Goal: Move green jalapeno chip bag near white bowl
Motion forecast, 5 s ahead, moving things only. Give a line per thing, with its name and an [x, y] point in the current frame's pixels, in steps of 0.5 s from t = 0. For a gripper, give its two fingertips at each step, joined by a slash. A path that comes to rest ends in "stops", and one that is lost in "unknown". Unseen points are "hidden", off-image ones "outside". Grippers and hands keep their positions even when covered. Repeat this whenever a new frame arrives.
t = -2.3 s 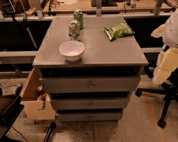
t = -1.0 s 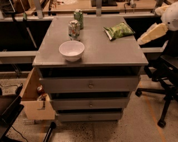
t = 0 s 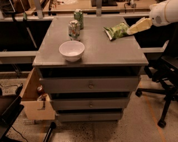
green jalapeno chip bag: [119, 31] [119, 31] [119, 31] [118, 31] [117, 30] [115, 29] stops
robot gripper with yellow fingers: [128, 33]/[150, 7] [122, 31]/[143, 10] [116, 32]/[134, 15] [110, 34]/[125, 21] [108, 35]/[120, 23] [108, 35]/[116, 24] [108, 34]/[115, 25] [109, 33]/[115, 26] stops

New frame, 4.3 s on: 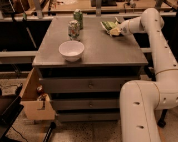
robot gripper with yellow fingers: [110, 32]/[115, 27] [110, 32]/[115, 27] [110, 32]/[115, 27] [110, 32]/[115, 27] [110, 32]/[115, 27] [109, 33]/[115, 26] [107, 33]/[116, 25] [107, 33]/[116, 24] [111, 29]/[116, 23] [113, 26]/[115, 24] [116, 21]/[118, 19]

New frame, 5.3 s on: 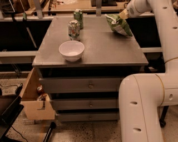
green jalapeno chip bag: [119, 25] [129, 14] [133, 25] [135, 43] [142, 50] [140, 50] [139, 48] [129, 38] [124, 32] [120, 28] [118, 28]
robot gripper with yellow fingers: [120, 17]/[121, 15] [128, 4]/[129, 4] [131, 17]/[132, 17] [133, 39]/[135, 37] [139, 51]/[141, 49] [134, 49]/[137, 48] [132, 45]/[134, 44] [128, 31]/[130, 30] [123, 24]/[125, 23] [119, 19]/[121, 18] [118, 19]/[120, 18]

